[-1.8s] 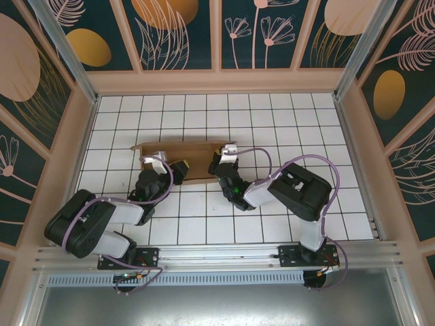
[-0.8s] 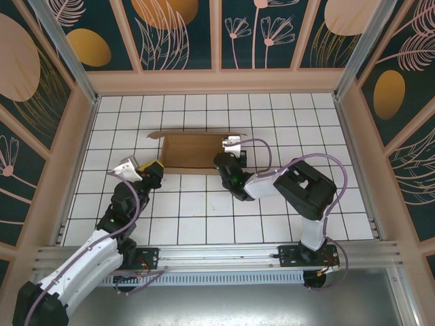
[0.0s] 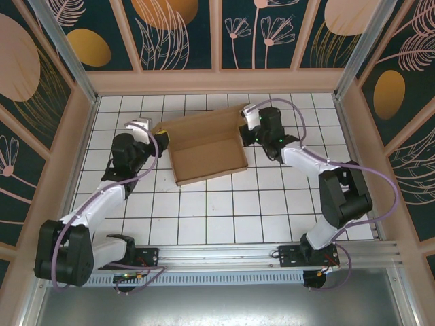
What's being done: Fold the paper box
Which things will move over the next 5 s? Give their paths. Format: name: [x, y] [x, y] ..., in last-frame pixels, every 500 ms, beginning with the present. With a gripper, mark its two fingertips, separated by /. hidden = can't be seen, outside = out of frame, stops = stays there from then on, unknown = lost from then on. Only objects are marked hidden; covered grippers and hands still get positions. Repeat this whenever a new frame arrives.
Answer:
brown cardboard box: [206, 144] [211, 149] [219, 146] [219, 144] [215, 141] [213, 146] [212, 156] [210, 162] [211, 162] [214, 157] [217, 156]
robot's left gripper: [155, 129]/[165, 131] [169, 130]/[177, 136] [173, 132]/[179, 140] [177, 138]/[178, 139] [173, 126]/[173, 126] [177, 127]/[177, 127] [176, 139]/[176, 139] [175, 148]/[175, 148] [175, 152]/[175, 152] [177, 152]/[178, 152] [182, 152]/[182, 152]
robot's right gripper: [240, 127]/[241, 127] [246, 128]/[246, 128] [253, 125]/[254, 124] [251, 123]/[251, 123] [247, 125]/[247, 125] [247, 130]/[247, 130] [247, 144]/[247, 144] [246, 153]/[246, 153] [245, 159]/[246, 159] [241, 163]/[252, 161] [255, 156]/[262, 153]

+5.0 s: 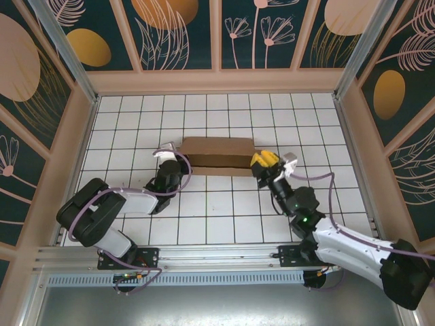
robot's left gripper: [182, 152]/[182, 152] [187, 154]/[187, 154] [184, 167]/[193, 167] [174, 171]/[180, 170] [194, 133]/[194, 133] [200, 143]/[200, 143] [200, 143]/[201, 143] [199, 134]/[204, 133] [182, 141]/[189, 140] [188, 139]/[194, 138] [187, 139]/[196, 139]
robot's right gripper: [255, 155]/[262, 152] [250, 124]/[251, 124] [241, 146]/[241, 146] [240, 148]/[240, 148] [237, 148]/[238, 148] [237, 150]/[238, 150] [245, 158]/[245, 158] [243, 149]/[252, 149] [253, 148]/[266, 151] [258, 147]/[272, 153] [253, 151]/[267, 158]

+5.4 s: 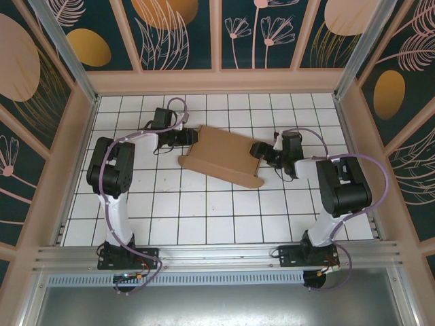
brown cardboard box: [225, 156] [224, 153] [221, 153] [218, 151] [221, 149] [226, 147] [227, 148] [227, 148] [227, 148] [225, 152] [222, 149]
robot's left gripper: [192, 139]/[198, 138] [192, 139]/[194, 138] [190, 138]/[191, 138] [186, 137]/[186, 136] [186, 137]/[186, 137] [174, 132]/[183, 132] [199, 149]/[207, 159] [205, 153]/[210, 163] [207, 148]/[210, 156] [210, 147]/[214, 166] [213, 151]/[214, 168]
robot's right gripper: [251, 149]/[264, 156] [255, 149]/[265, 157] [250, 149]/[257, 157] [249, 151]/[255, 159] [239, 151]/[245, 157] [249, 145]/[253, 152] [249, 148]/[252, 154] [248, 148]/[251, 155] [247, 148]/[250, 155] [246, 154]/[248, 162] [247, 152]/[247, 161]

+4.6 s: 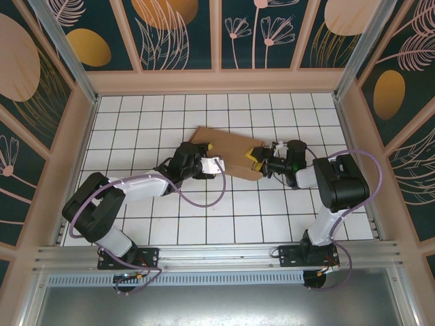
brown cardboard box: [225, 153] [221, 149] [219, 145] [220, 142] [221, 153] [222, 163] [222, 163] [219, 158] stops
robot's left gripper: [212, 148]/[215, 167] [213, 149]/[214, 166] [210, 141]/[211, 150] [209, 138]/[210, 149] [215, 147]/[217, 159] [217, 157]/[219, 169] [218, 152]/[222, 175] [218, 142]/[223, 161] [218, 140]/[223, 161] [218, 128]/[225, 151] [208, 103]/[225, 125]
robot's right gripper: [246, 154]/[248, 163] [247, 151]/[246, 160] [246, 147]/[244, 156] [258, 137]/[260, 148] [273, 134]/[281, 145] [266, 146]/[275, 156] [263, 149]/[272, 159] [261, 145]/[270, 155] [271, 137]/[281, 149] [274, 137]/[284, 148] [277, 121]/[285, 126]

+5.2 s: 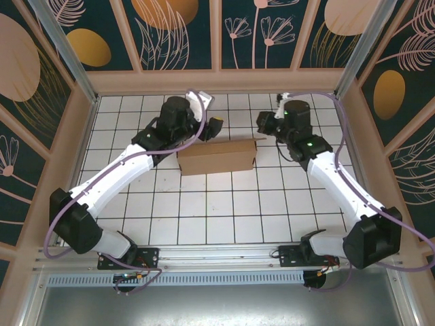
robot's left gripper: [203, 109]/[219, 119] [198, 115]/[198, 115] [200, 123]/[200, 123] [203, 139]/[203, 139] [203, 139]/[203, 139] [204, 139]/[204, 139] [205, 138]/[205, 138] [209, 138]/[209, 138] [209, 138]/[209, 138] [182, 139]/[191, 134] [175, 146]/[184, 139]
robot's right gripper: [260, 116]/[261, 116] [231, 128]/[231, 128] [230, 142]/[230, 142] [229, 140]/[230, 140] [243, 133]/[257, 134] [247, 141]/[261, 143] [248, 140]/[254, 143] [240, 134]/[251, 133] [230, 143]/[241, 141] stops

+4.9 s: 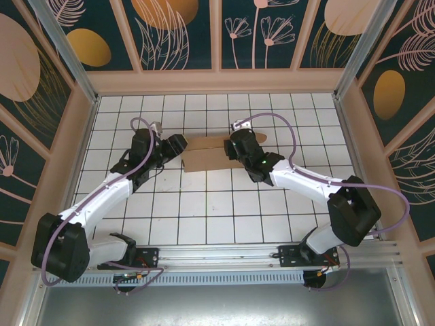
robot's left gripper: [175, 146]/[184, 140] [179, 148]/[186, 142] [171, 144]/[181, 140] [160, 128]/[174, 131] [163, 133]/[172, 144] [164, 137]/[171, 150] [167, 141]/[171, 148] [167, 137]/[168, 139] stops
robot's right gripper: [229, 142]/[240, 140] [229, 141]/[239, 140] [226, 144]/[236, 142] [230, 130]/[242, 126] [235, 144]/[242, 134] [237, 149]/[245, 138] [238, 148]/[247, 137] [245, 137]/[252, 129] [258, 135]/[264, 124] [254, 138]/[257, 127] [257, 139]/[259, 132]

